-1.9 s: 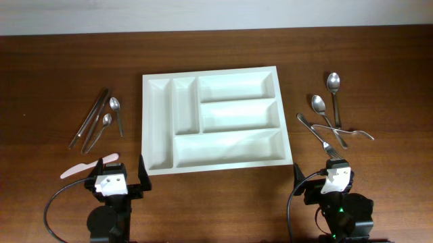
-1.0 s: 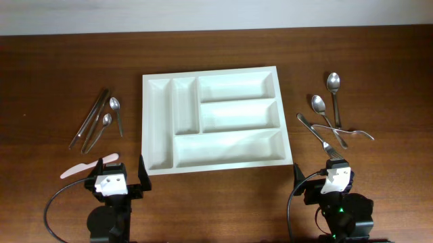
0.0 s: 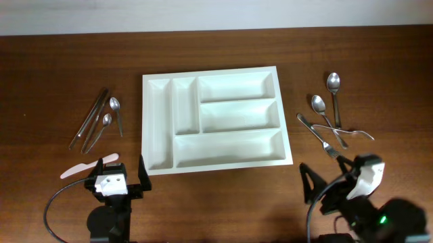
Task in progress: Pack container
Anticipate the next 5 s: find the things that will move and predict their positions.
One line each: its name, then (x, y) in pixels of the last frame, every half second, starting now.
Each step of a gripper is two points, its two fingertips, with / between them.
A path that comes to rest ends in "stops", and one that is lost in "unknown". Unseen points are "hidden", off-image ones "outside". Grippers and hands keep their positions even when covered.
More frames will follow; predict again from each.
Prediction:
metal fork: (343, 132) (343, 132) (343, 132) (343, 132) (343, 132) (343, 132) (343, 132) (343, 132) (342, 131) (340, 130) (358, 99)
robot's right gripper: (302, 163)/(337, 156) (299, 96)/(336, 91) (339, 91)/(365, 102) (361, 85)/(383, 110) (340, 121)/(348, 143) (348, 120)/(355, 140) (347, 125)/(353, 142) (347, 123)/(352, 136) (347, 127)/(351, 136) (350, 132)/(350, 132) (361, 109)/(361, 109)

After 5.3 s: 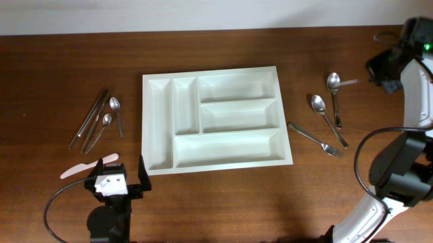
metal fork: (368, 80) (298, 73) (260, 73) (246, 78) (240, 88) stops
robot's right gripper: (374, 74)/(374, 74) (302, 54)/(302, 54) (257, 78)/(257, 78) (253, 77)/(253, 77) (241, 64)/(250, 80) (274, 55)/(299, 65) (321, 75)/(347, 75) (345, 84)/(371, 87) (324, 102)/(346, 104) (324, 93)/(344, 95) (327, 96)/(340, 97)

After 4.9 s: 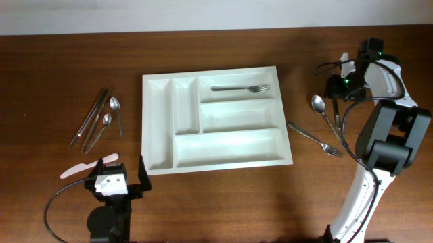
large metal spoon: (335, 100) (335, 100) (338, 96) (342, 78) (305, 93) (268, 107) (245, 118) stops
robot's right gripper: (325, 95)/(341, 97) (334, 97)/(335, 97) (335, 96)/(336, 96) (348, 60)/(348, 60) (277, 70)/(278, 70) (245, 102)/(245, 102) (238, 117)/(238, 116) (231, 97)/(233, 83) (276, 77)/(289, 71) (312, 99)/(325, 97) (319, 115)/(331, 115)

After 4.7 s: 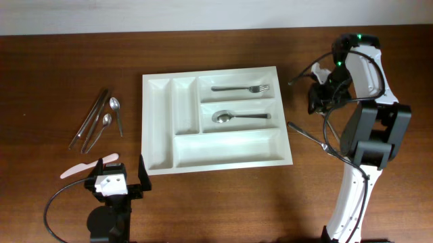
large metal spoon: (329, 121) (329, 121) (329, 121) (331, 121) (335, 120) (333, 117) (339, 86) (296, 72) (257, 89) (245, 111) (236, 125)
robot's right gripper: (310, 112)/(323, 112) (321, 115)/(334, 116) (321, 118)/(333, 118) (325, 118)/(333, 118) (330, 116)/(333, 116) (332, 113)/(332, 113) (341, 79)/(341, 79) (285, 59)/(285, 59) (248, 94)/(248, 94) (237, 108)/(237, 107) (236, 113)/(240, 97)

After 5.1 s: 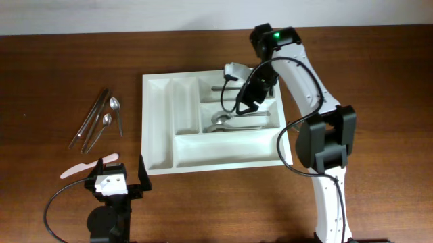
robot's right gripper: (238, 112)/(247, 97) (285, 104)/(301, 103) (309, 104)/(330, 101) (311, 116)/(330, 113) (311, 116)/(331, 114) (309, 137)/(332, 134) (305, 143)/(324, 138) (309, 141)/(325, 134) (311, 142)/(326, 136) (311, 147)/(323, 142) (321, 145)/(325, 144)

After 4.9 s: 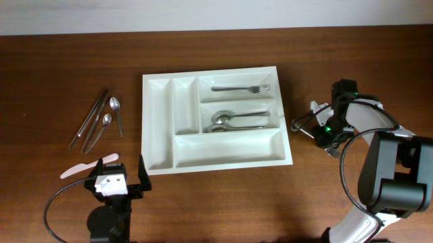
metal fork: (317, 140) (322, 127) (327, 98) (309, 59) (272, 56) (257, 69) (242, 82) (234, 87) stops
robot's right gripper: (320, 145)/(326, 144) (323, 140)/(323, 140) (332, 105)/(332, 105) (303, 56)/(303, 56) (261, 60)/(261, 60) (244, 81)/(245, 82) (229, 82)/(229, 83) (217, 58)/(232, 83) (260, 49)/(291, 51) (332, 62)/(365, 64) (342, 79)/(373, 86)

